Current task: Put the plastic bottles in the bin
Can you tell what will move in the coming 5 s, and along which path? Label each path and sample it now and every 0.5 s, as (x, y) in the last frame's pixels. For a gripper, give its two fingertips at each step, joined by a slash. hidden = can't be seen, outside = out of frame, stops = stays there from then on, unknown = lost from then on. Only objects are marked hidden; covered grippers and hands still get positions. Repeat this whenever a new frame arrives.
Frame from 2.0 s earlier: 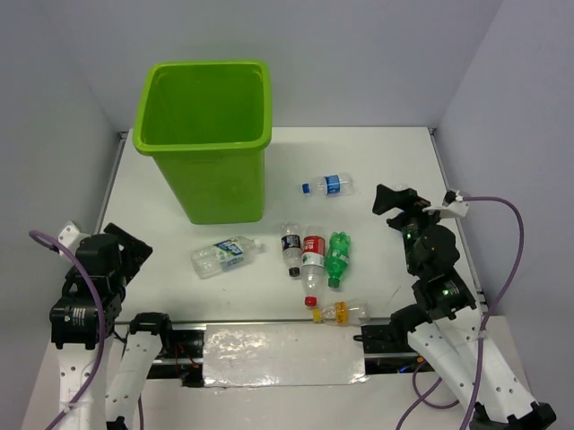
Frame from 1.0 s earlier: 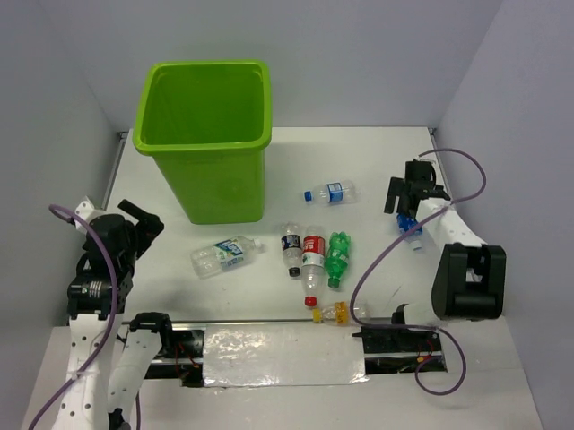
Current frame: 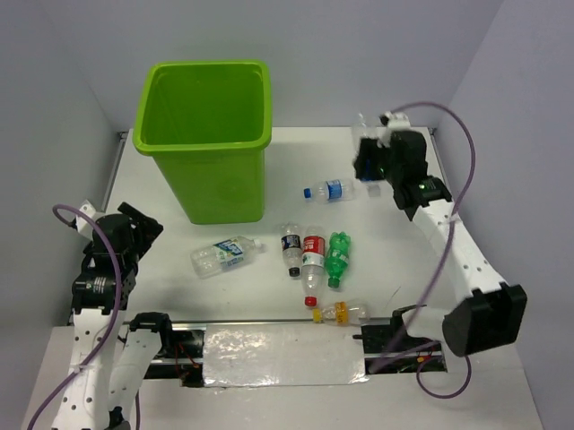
clear bottle with blue label and white cap: (367, 154) (247, 48) hidden hidden hidden hidden hidden hidden hidden hidden hidden
large clear bottle with blue-green label: (224, 255) (224, 255) (224, 255) (227, 255) (243, 255) (256, 254) (271, 240) (286, 170) (193, 67) hidden hidden
robot's left gripper: (131, 245)/(153, 220) (139, 252)/(162, 228) (161, 244)/(185, 227) (190, 252)/(213, 240) (216, 258)/(242, 257) (237, 270)/(263, 279) (253, 263)/(275, 273) (272, 185)/(298, 199) (179, 101)/(215, 98) (181, 111)/(218, 108) (228, 144)/(266, 149)
robot's right gripper: (357, 165)/(380, 163) (230, 70)/(253, 52) (207, 121)/(232, 96) (305, 173)/(333, 143) (310, 213)/(334, 188) (317, 226)/(340, 203) (328, 222)/(354, 203) (341, 206)/(372, 199) (347, 204)/(379, 202) (354, 203)/(386, 205) (366, 200)/(398, 207)

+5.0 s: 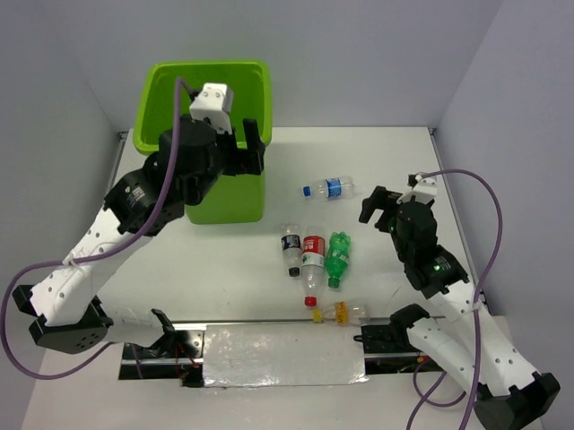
clear bottle with black label and cap: (291, 248) (291, 248) (291, 248) (290, 247) (283, 226) (239, 121) (193, 130) hidden hidden hidden hidden
green plastic bottle: (337, 258) (337, 258) (337, 258) (337, 258) (337, 258) (337, 258) (337, 258) (337, 258) (337, 258) (339, 254) (345, 245)
robot's left gripper: (225, 140)/(264, 145) (259, 225)/(292, 233) (274, 241)/(302, 244) (280, 246)/(300, 247) (284, 225)/(302, 230) (244, 119)/(268, 123) (164, 107)/(200, 99) (157, 81)/(194, 74) (202, 140)/(234, 142) (239, 216)/(267, 222) (222, 222)/(250, 226)
robot's right gripper: (365, 200)/(397, 207) (366, 201)/(397, 210) (360, 205)/(391, 213) (360, 205)/(391, 213) (362, 202)/(393, 210) (361, 203)/(391, 210) (359, 206)/(389, 212) (359, 207)/(389, 213) (345, 222)/(373, 229) (325, 254)/(352, 260) (333, 250)/(352, 255)

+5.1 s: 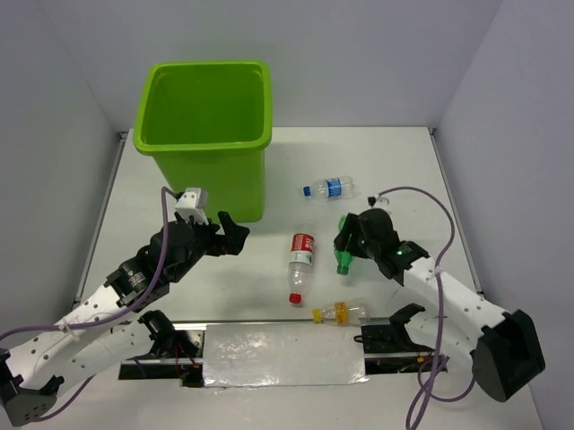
green plastic bottle: (346, 243) (315, 148) (250, 80) (243, 133) hidden hidden hidden hidden hidden hidden hidden
clear bottle with red label and cap: (300, 262) (297, 261) (297, 261) (297, 261) (297, 261) (299, 261) (301, 261) (302, 260) (304, 242) (274, 131) (178, 77)
robot's left gripper: (220, 226)/(248, 228) (219, 241)/(247, 242) (225, 247)/(252, 248) (230, 248)/(257, 251) (251, 253)/(276, 259) (279, 254)/(305, 263) (289, 254)/(314, 262) (294, 253)/(311, 258) (306, 237)/(320, 242) (263, 120)/(281, 122) (161, 85)/(190, 66)
robot's right gripper: (335, 240)/(354, 244) (305, 128)/(327, 125) (223, 74)/(245, 66) (226, 82)/(260, 70) (336, 115)/(370, 116) (347, 202)/(374, 211) (352, 203)/(379, 214) (363, 201)/(390, 213) (368, 202)/(394, 214) (365, 203)/(392, 215) (360, 207)/(388, 218)

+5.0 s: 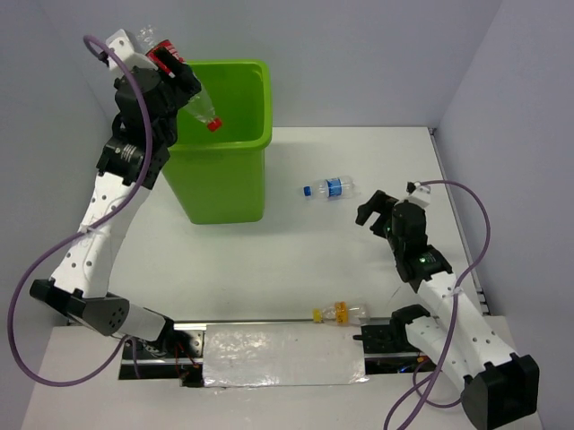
small clear bottle with blue label and cap: (329, 188) (329, 188) (329, 188) (329, 188) (329, 188) (329, 186) (331, 145) (333, 95) (251, 93) hidden hidden
robot's left gripper: (164, 82)/(189, 66) (171, 96)/(201, 77) (193, 86)/(226, 79) (224, 167)/(255, 171) (231, 243)/(258, 245) (220, 248)/(248, 249) (217, 247)/(245, 247) (212, 252)/(239, 252) (210, 256)/(238, 256) (215, 257)/(242, 259) (226, 261)/(252, 266)
robot's right gripper: (361, 207)/(388, 218) (352, 211)/(380, 216) (335, 204)/(361, 190) (333, 202)/(348, 176) (329, 192)/(337, 165) (328, 200)/(336, 176) (332, 190)/(338, 177) (324, 107)/(344, 94) (234, 79)/(252, 63) (221, 111)/(250, 86) (290, 119)/(322, 104)

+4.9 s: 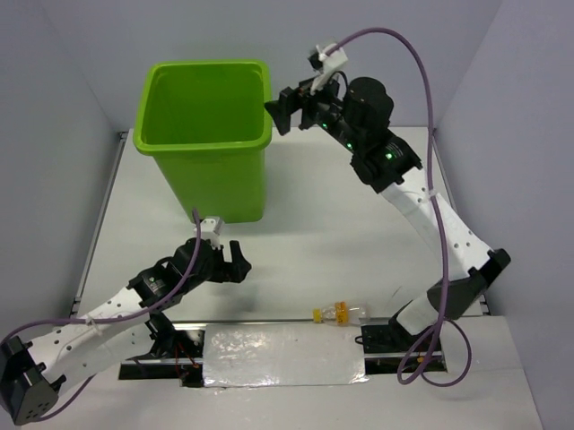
clear bottle with orange label and yellow cap: (342, 313) (342, 313) (342, 313) (342, 313) (340, 305) (297, 199) (235, 137) (196, 109) hidden hidden hidden
robot's left gripper: (224, 261)/(250, 265) (241, 263)/(265, 275) (307, 291)/(315, 324) (348, 299)/(349, 331) (346, 300)/(348, 320) (295, 187)/(312, 202) (235, 130)/(257, 136) (198, 108)/(217, 101) (177, 116)/(197, 95) (175, 114)/(196, 94) (182, 104)/(207, 90)
robot's right gripper: (266, 103)/(299, 83) (342, 164)/(373, 162) (364, 200)/(393, 206) (375, 203)/(403, 212) (372, 203)/(400, 211) (364, 204)/(390, 210) stops

